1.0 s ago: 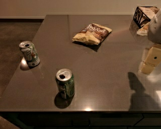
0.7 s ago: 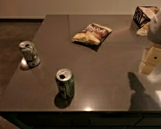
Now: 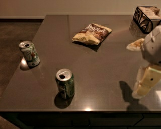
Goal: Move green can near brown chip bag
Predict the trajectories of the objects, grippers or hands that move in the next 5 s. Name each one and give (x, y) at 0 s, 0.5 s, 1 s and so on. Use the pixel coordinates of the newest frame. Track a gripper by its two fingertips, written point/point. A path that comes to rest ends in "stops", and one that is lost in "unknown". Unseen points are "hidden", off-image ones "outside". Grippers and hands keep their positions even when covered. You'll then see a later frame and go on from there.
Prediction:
green soda can: (65, 83) (65, 83) (65, 83) (65, 83) (65, 83) (65, 83) (65, 84) (71, 73) (83, 56) (86, 51) (89, 45)
robot gripper: (135, 97)/(127, 48) (115, 111)/(108, 59) (94, 115)/(90, 64) (81, 112)/(80, 63) (71, 110)/(73, 62) (63, 103)/(67, 66) (59, 93)/(63, 73) (66, 79)/(70, 61) (77, 61)/(81, 46) (80, 54)/(84, 41) (84, 47)/(87, 36)

